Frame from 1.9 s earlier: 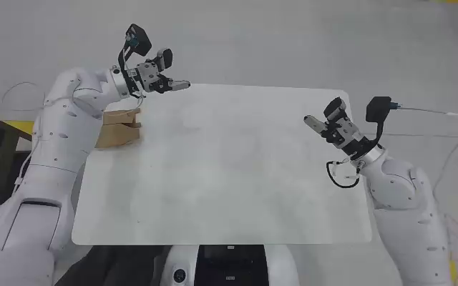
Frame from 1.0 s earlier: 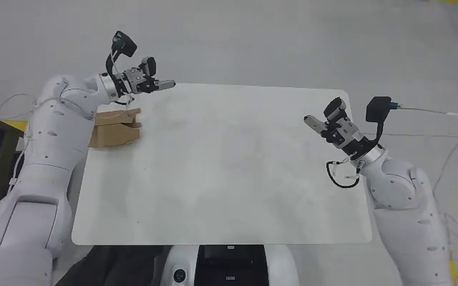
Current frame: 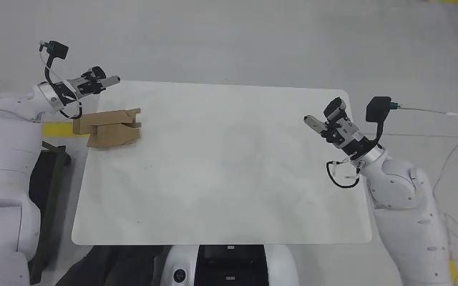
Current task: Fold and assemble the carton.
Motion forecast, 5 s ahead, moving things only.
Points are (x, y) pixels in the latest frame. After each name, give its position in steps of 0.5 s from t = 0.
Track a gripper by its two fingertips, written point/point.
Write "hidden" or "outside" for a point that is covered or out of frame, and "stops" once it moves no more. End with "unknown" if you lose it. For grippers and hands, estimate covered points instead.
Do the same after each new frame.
brown cardboard carton: (112, 127) (112, 127) (112, 127) (112, 127) (112, 127) (113, 127) (115, 124) (118, 119) (135, 108) (171, 113) (198, 115)
robot's left gripper: (104, 73)/(119, 80) (102, 77)/(118, 82) (56, 96)/(74, 93) (47, 123)/(64, 109) (59, 132)/(76, 114) (73, 126)/(79, 117) (81, 126)/(84, 121) (80, 116)/(80, 116) (93, 93)/(93, 93) (136, 89)/(136, 89) (167, 82)/(167, 82)

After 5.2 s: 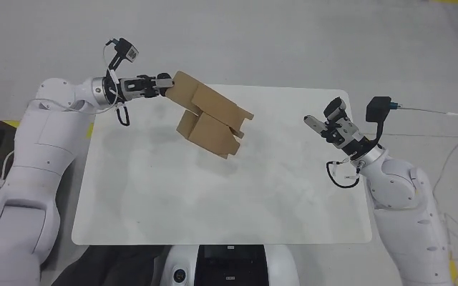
robot's right gripper: (305, 120)/(327, 102) (305, 120)/(327, 102) (280, 135)/(294, 119) (260, 148)/(255, 146) (236, 159)/(233, 159) (250, 148)/(236, 149) (255, 148)/(234, 148) (253, 146)/(234, 152) (245, 145)/(229, 151) (258, 142)/(236, 145) (262, 143)/(237, 144)

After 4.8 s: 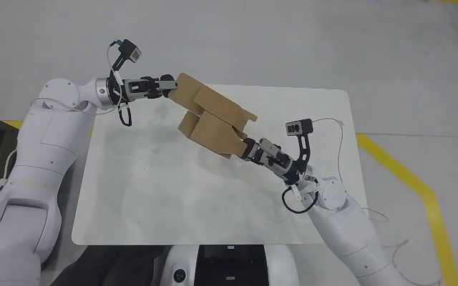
brown cardboard carton: (212, 117) (212, 117) (212, 117) (211, 118) (211, 117) (211, 118) (211, 118) (219, 122) (219, 128) (217, 135) (220, 135)
robot's left gripper: (178, 85)/(178, 85) (178, 85)/(178, 85) (178, 85)/(178, 85) (178, 85)/(178, 85) (178, 85)/(178, 85) (178, 85)/(178, 85) (178, 85)/(178, 85) (178, 87)/(177, 83) (174, 89)/(169, 81) stops
robot's right gripper: (263, 142)/(239, 144) (258, 142)/(233, 144) (266, 141)/(237, 140) (257, 139)/(230, 142) (235, 144)/(224, 145) (223, 147)/(222, 147) (222, 146)/(222, 146) (225, 144)/(225, 144) (230, 141)/(230, 141) (229, 150)/(229, 150) (230, 151)/(230, 151)

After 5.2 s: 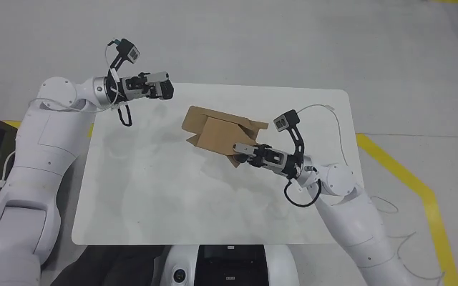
brown cardboard carton: (223, 134) (217, 137) (214, 136) (212, 134) (206, 136) (202, 132) (200, 131) (199, 128) (198, 125) (199, 124) (198, 128)
robot's left gripper: (173, 89)/(166, 76) (177, 112)/(163, 84) (190, 125)/(177, 93) (193, 131)/(179, 97) (193, 132)/(178, 96) (195, 131)/(183, 104) (196, 132)/(194, 125) (196, 129)/(196, 128) (195, 128)/(195, 127) (195, 124)/(195, 124) (196, 129)/(196, 129)
robot's right gripper: (233, 147)/(233, 147) (233, 151)/(233, 151) (227, 148)/(227, 148) (223, 147)/(222, 147) (217, 148)/(217, 148) (216, 142)/(215, 142) (214, 141)/(214, 141) (216, 137)/(213, 140) (239, 128)/(217, 145) (252, 126)/(225, 141) (258, 123)/(224, 136)

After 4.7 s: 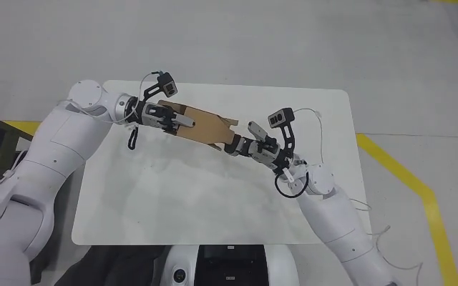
brown cardboard carton: (200, 124) (196, 130) (197, 133) (195, 125) (197, 127) (199, 133) (196, 145) (193, 143) (193, 127) (192, 118) (197, 117)
robot's left gripper: (196, 125)/(196, 125) (197, 133)/(197, 133) (200, 136)/(200, 136) (195, 125)/(195, 125) (196, 127)/(196, 127) (196, 132)/(196, 131) (200, 142)/(200, 142) (198, 140)/(198, 140) (194, 129)/(194, 128) (192, 116)/(192, 116) (197, 117)/(197, 117)
robot's right gripper: (252, 125)/(225, 140) (257, 123)/(221, 135) (232, 124)/(203, 139) (252, 124)/(222, 137) (250, 121)/(221, 134) (256, 118)/(225, 131) (256, 112)/(225, 125) (262, 106)/(228, 119) (262, 115)/(225, 130) (246, 131)/(210, 148) (228, 130)/(197, 146)

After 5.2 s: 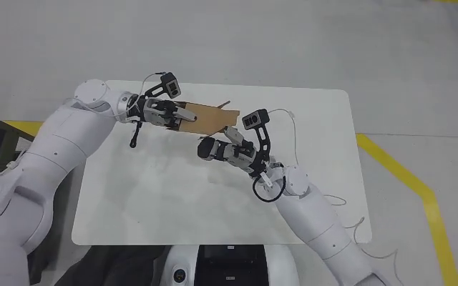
brown cardboard carton: (200, 118) (191, 108) (195, 112) (195, 112) (195, 112) (201, 119) (206, 126) (208, 127) (209, 127) (211, 129) (215, 134)
robot's left gripper: (198, 119)/(198, 119) (190, 108)/(190, 107) (194, 112)/(194, 112) (194, 112)/(194, 112) (194, 112)/(194, 112) (201, 119)/(201, 118) (206, 127)/(206, 127) (206, 127)/(206, 127) (208, 126)/(208, 126) (209, 129)/(209, 128) (216, 134)/(216, 134)
robot's right gripper: (229, 129)/(199, 144) (247, 131)/(225, 145) (251, 131)/(237, 148) (251, 131)/(237, 148) (251, 131)/(237, 148) (251, 131)/(237, 148) (251, 131)/(237, 148) (259, 136)/(245, 153) (257, 140)/(246, 156) (252, 145)/(246, 162) (240, 146)/(234, 161)

